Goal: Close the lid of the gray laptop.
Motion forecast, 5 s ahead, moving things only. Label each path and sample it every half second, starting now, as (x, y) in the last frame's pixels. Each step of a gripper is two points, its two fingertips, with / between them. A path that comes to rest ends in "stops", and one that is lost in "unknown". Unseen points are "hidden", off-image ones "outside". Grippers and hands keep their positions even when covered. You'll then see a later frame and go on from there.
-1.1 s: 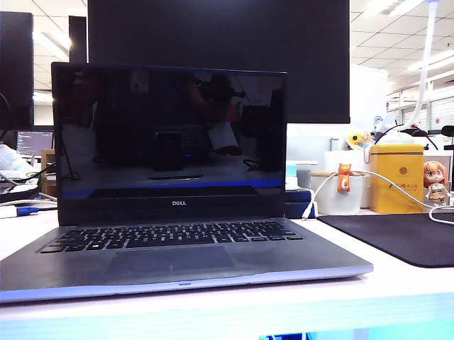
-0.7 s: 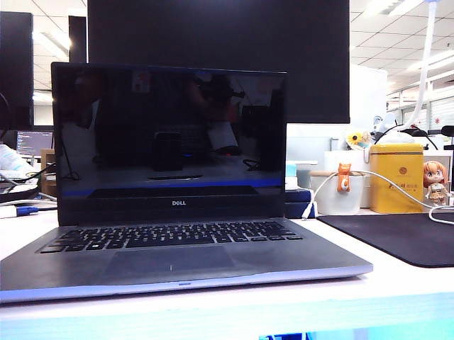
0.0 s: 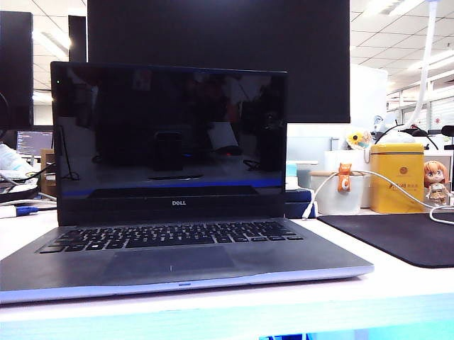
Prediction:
gray Dell laptop: (175, 187) (175, 187) (175, 187) (175, 187) (175, 185) (175, 188) (175, 202) (176, 221) (179, 245) (180, 255) (180, 255)
robot's left gripper: outside outside (104, 29)/(104, 29) (104, 69)/(104, 69) (124, 97)/(124, 97) (140, 103)/(140, 103) (160, 153)/(160, 153) (121, 176)/(121, 176) (103, 220)/(103, 220) (73, 38)/(73, 38) outside
robot's right gripper: outside (423, 13)/(423, 13) (372, 21)/(372, 21) (373, 33)/(373, 33) (368, 46)/(368, 46) (368, 47)/(368, 47) (368, 48)/(368, 48) (368, 49)/(368, 49) (365, 46)/(365, 46) (375, 27)/(375, 27) outside

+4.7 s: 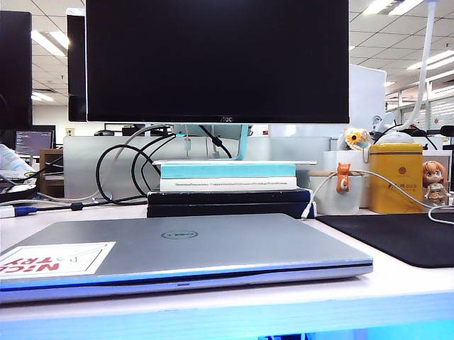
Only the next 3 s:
robot's right gripper: outside (407, 51)/(407, 51) outside outside outside outside outside

